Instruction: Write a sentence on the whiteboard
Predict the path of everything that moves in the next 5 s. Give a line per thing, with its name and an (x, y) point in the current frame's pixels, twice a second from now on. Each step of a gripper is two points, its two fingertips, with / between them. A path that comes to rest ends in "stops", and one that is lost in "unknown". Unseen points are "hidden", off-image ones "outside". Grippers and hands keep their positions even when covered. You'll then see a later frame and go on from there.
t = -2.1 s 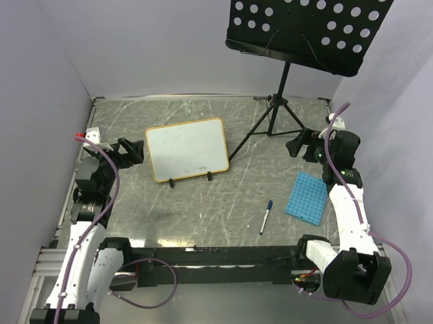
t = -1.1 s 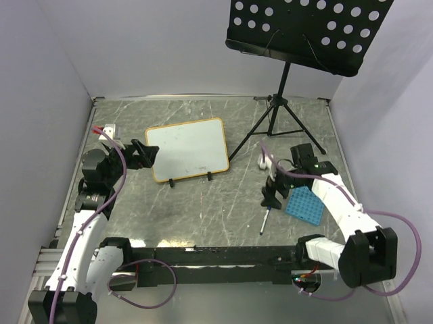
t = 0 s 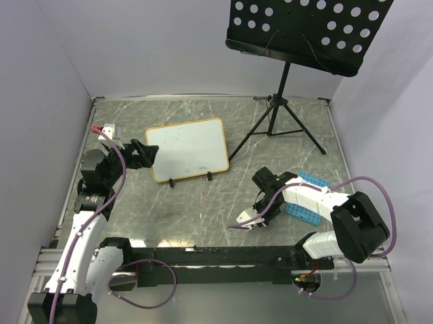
white marker pen: hidden hidden (246, 193) (243, 177) (242, 172) (240, 173) (238, 176) (234, 184) stops
blue marker cap: hidden hidden (261, 198) (251, 190) (248, 189) hidden hidden hidden hidden hidden hidden
robot's left gripper: (136, 145)/(157, 146) (139, 145)/(159, 147) (166, 155)/(179, 159) (212, 186)/(226, 191) (238, 187)/(251, 190) (247, 187)/(249, 187) (233, 192)/(235, 192) (221, 201)/(221, 202) (220, 200)/(220, 201) (221, 197)/(221, 199) (221, 202)/(221, 203)
robot's right gripper: (264, 219)/(262, 216) (260, 215)/(260, 215) (247, 191)/(247, 191) (244, 175)/(244, 175) (242, 172)/(242, 172) (241, 169)/(241, 169) (243, 172)/(247, 166) (245, 185)/(241, 174) (241, 193)/(236, 181) (237, 198)/(234, 185) (234, 193)/(233, 188)

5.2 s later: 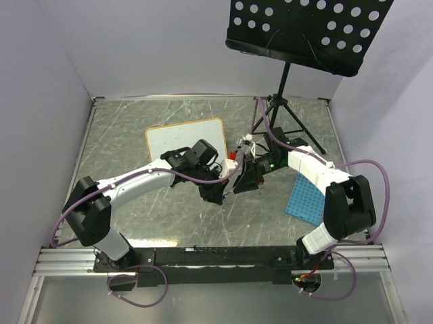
white marker pen: (237, 187) (238, 186) (244, 180) (252, 171) (256, 166) (257, 166) (258, 167) (259, 171) stops
robot's left gripper: (221, 202)/(222, 203) (221, 203)/(222, 204) (207, 210)/(207, 211) (210, 203)/(211, 204) (211, 204)/(213, 205) (205, 193)/(216, 199) (153, 146)/(173, 146) (130, 153)/(146, 149) (135, 155)/(151, 153) (140, 154)/(155, 153) (139, 152)/(153, 151)
robot's right gripper: (233, 192)/(232, 188) (232, 190)/(232, 189) (241, 179)/(241, 177) (253, 168)/(254, 167) (256, 164)/(256, 163) (257, 163)/(258, 162) (260, 164)/(260, 163) (259, 168)/(260, 167) (260, 175)/(261, 173) (261, 174)/(261, 172) (261, 170)/(262, 169)

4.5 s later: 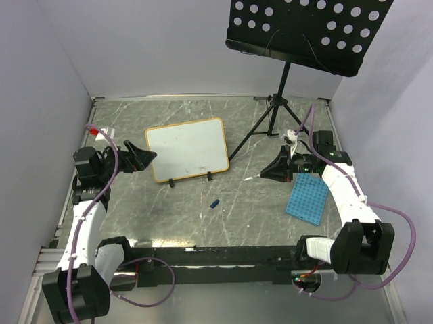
whiteboard with yellow frame: (187, 150) (187, 150) (187, 150) (187, 150) (187, 150) (187, 150) (187, 150) (188, 150) (189, 149) (188, 141) (182, 132)
robot's left gripper: (140, 154)/(155, 153) (139, 152)/(153, 151) (139, 155)/(151, 153) (148, 156)/(153, 155) (157, 155)/(161, 155) (157, 151)/(161, 151) (156, 140)/(158, 140) (158, 142)/(159, 142) (159, 141)/(159, 141) (157, 135)/(157, 135) (152, 122)/(152, 122)

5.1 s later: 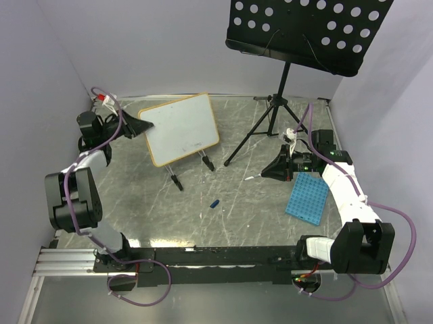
whiteboard with yellow frame: (180, 130) (183, 131) (199, 150) (215, 166) (221, 171) (222, 172) stops
white marker pen: (260, 175) (260, 175) (260, 173) (259, 172) (255, 176) (246, 179) (240, 179) (234, 178) (228, 178) (224, 177) (224, 177)
robot's left gripper: (152, 124)/(152, 124) (156, 125)/(156, 125) (166, 147)/(167, 147) (185, 162)/(186, 162) (192, 168)/(192, 168) (193, 170)/(193, 170) stops
robot's right gripper: (262, 173)/(262, 172) (262, 173)/(262, 171) (262, 171)/(262, 170) (260, 171)/(260, 169) (255, 175)/(255, 173) (247, 178)/(247, 176) (239, 178)/(239, 176) (232, 177)/(232, 174) (224, 178)/(224, 176) stops

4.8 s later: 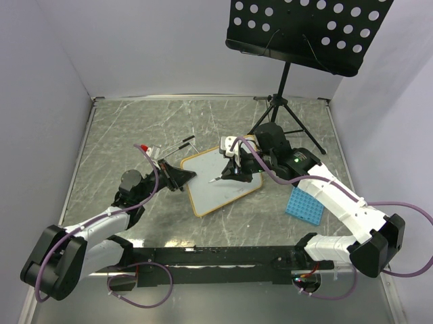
white marker pen: (224, 177) (224, 177) (223, 178) (222, 178) (221, 177) (220, 177) (217, 175) (214, 168) (212, 163) stops
robot's right gripper: (221, 176)/(222, 174) (221, 177)/(221, 175) (221, 178)/(221, 175) (220, 177)/(220, 175) (219, 176)/(219, 174) (218, 177)/(218, 175) (215, 175)/(215, 173) (211, 170)/(211, 168) (209, 163)/(209, 161) stops

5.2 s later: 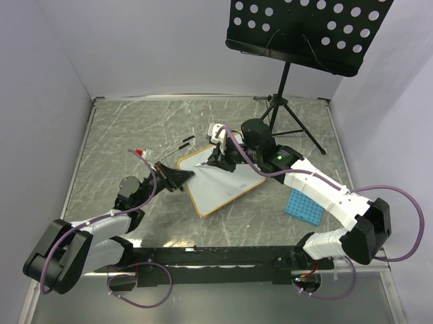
white marker pen: (210, 162) (210, 166) (213, 173) (212, 171) (211, 169) (211, 168) (211, 166) (212, 161) (212, 163) (213, 167) (215, 169)
robot's right gripper: (207, 162)/(208, 160) (207, 166)/(208, 164) (210, 172)/(210, 170) (209, 172)/(210, 169) (208, 169)/(208, 167) (209, 167)/(209, 165) (209, 165)/(209, 163) (209, 162)/(209, 160) (208, 162)/(209, 160) (210, 167)/(210, 165) (211, 170)/(212, 168)

